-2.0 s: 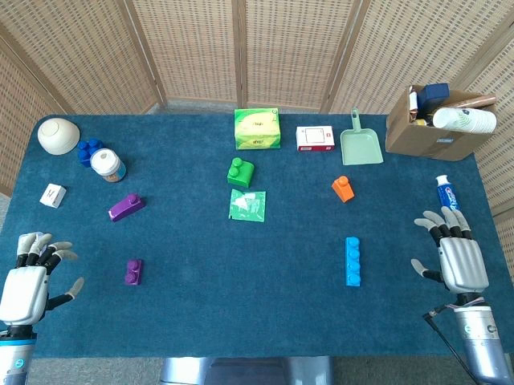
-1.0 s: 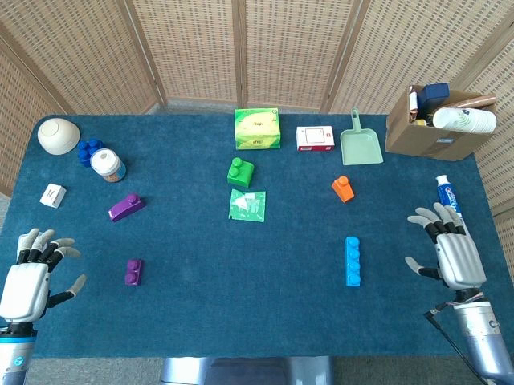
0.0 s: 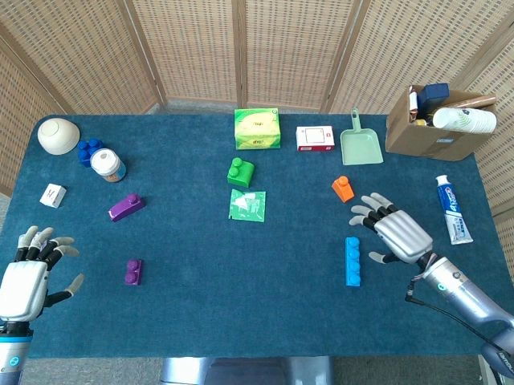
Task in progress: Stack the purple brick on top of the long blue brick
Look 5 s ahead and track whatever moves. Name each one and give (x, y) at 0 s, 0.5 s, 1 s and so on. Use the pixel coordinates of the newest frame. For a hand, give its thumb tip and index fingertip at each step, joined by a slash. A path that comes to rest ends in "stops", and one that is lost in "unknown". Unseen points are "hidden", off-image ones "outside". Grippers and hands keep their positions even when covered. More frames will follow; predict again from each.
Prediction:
long blue brick: (353, 261) (353, 261) (353, 261) (353, 261) (353, 261) (353, 261) (355, 263) (354, 264) (342, 263) (316, 260) (283, 257)
right robot hand: (370, 254)/(350, 223) (360, 263)/(337, 237) (357, 264)/(331, 241) (363, 266)/(336, 244) (368, 269)/(341, 248) (366, 271)/(341, 252) (362, 273)/(345, 259) (358, 274)/(345, 261) (348, 272)/(333, 260) (324, 268)/(308, 257) (291, 263)/(275, 253)

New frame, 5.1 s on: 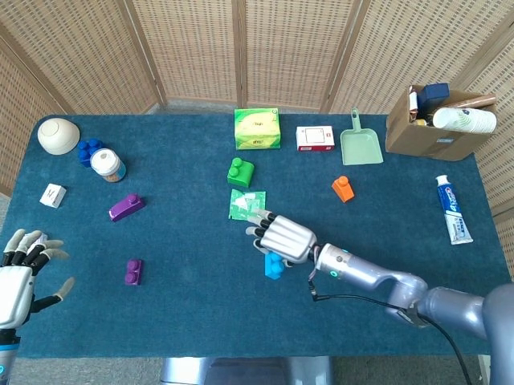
long blue brick: (275, 256) (257, 254) (240, 255) (231, 257) (226, 257) stops
left robot hand: (73, 279)/(68, 257) (66, 279)/(60, 258) (62, 280)/(55, 260) (61, 282)/(55, 261) (65, 283)/(59, 261) (79, 283)/(76, 261) (95, 280)/(98, 258) (109, 277)/(121, 254) (104, 282)/(125, 260) (100, 280)/(128, 257) (105, 278)/(136, 260)
right robot hand: (284, 261)/(267, 253) (266, 259)/(247, 251) (249, 261)/(228, 254) (241, 265)/(214, 255) (243, 264)/(209, 249) (270, 242)/(242, 220) (333, 204)/(322, 179) (390, 201)/(387, 176) (403, 208)/(402, 184) (403, 210)/(404, 186) (405, 211)/(406, 187)

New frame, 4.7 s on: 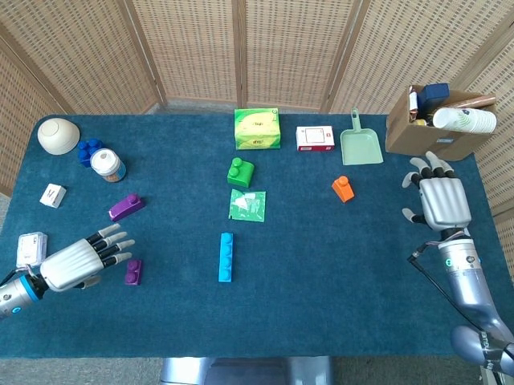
purple two-stud brick: (133, 272) (133, 272) (133, 272) (133, 272) (134, 272) (136, 271) (137, 269) (146, 268) (162, 269) (179, 267) (198, 267)
left robot hand: (100, 278)/(131, 256) (108, 278)/(139, 263) (116, 277)/(143, 269) (122, 277)/(143, 271) (125, 277)/(143, 272) (126, 276)/(143, 270) (127, 276)/(144, 268) (135, 275)/(153, 266) (151, 275)/(171, 266) (168, 272)/(190, 264) (188, 271)/(210, 265)
right robot hand: (403, 210)/(404, 186) (407, 212)/(408, 187) (410, 213)/(412, 187) (414, 213)/(416, 186) (419, 212)/(422, 185) (422, 212)/(426, 184) (422, 213)/(425, 184) (422, 214)/(425, 186) (425, 216)/(428, 188) (429, 218)/(433, 188) (438, 219)/(442, 189)

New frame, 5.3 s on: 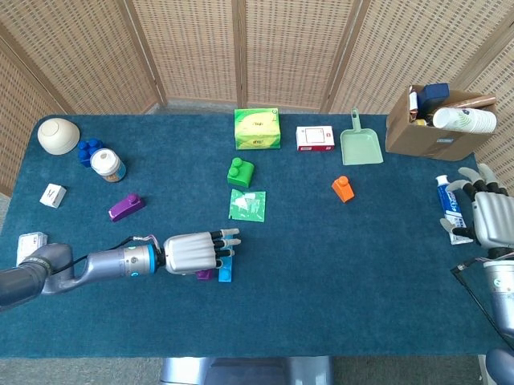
purple two-stud brick: (206, 268) (212, 268) (214, 268) (218, 267) (219, 269) (221, 269) (224, 269) stops
left robot hand: (195, 271)/(218, 266) (202, 271)/(224, 266) (205, 271)/(227, 266) (209, 271)/(231, 267) (209, 273)/(232, 269) (211, 273)/(234, 269) (213, 271)/(238, 267) (209, 268)/(237, 258) (206, 288)/(231, 253) (214, 297)/(238, 249) (220, 299)/(244, 253)
right robot hand: (442, 220)/(447, 190) (445, 221)/(450, 190) (446, 222)/(452, 191) (448, 224)/(454, 192) (449, 225)/(456, 193) (451, 225)/(459, 193) (452, 225)/(459, 193) (449, 225)/(456, 193) (442, 224)/(448, 192) (443, 224)/(449, 192) (446, 225)/(453, 192)

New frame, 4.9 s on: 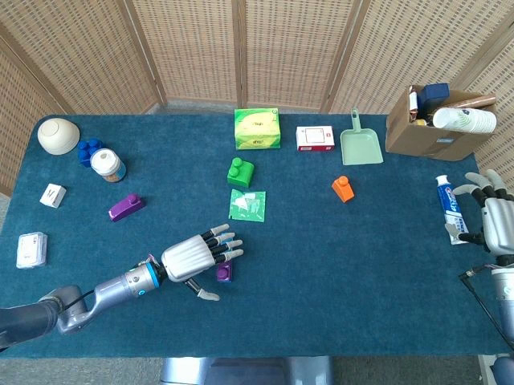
left robot hand: (219, 298)/(243, 252) (228, 302)/(252, 256) (235, 302)/(258, 256) (239, 302)/(262, 257) (239, 302)/(263, 257) (239, 301)/(261, 257) (241, 296)/(265, 250) (231, 287)/(254, 235) (179, 264)/(187, 204) (104, 260)/(86, 201) (61, 270)/(25, 214)
right robot hand: (446, 225)/(453, 192) (448, 225)/(455, 193) (450, 225)/(458, 193) (452, 225)/(460, 194) (454, 226)/(462, 195) (455, 226)/(463, 195) (455, 226)/(464, 194) (453, 225)/(461, 193) (444, 226)/(449, 193) (437, 234)/(438, 202) (428, 245)/(428, 213)

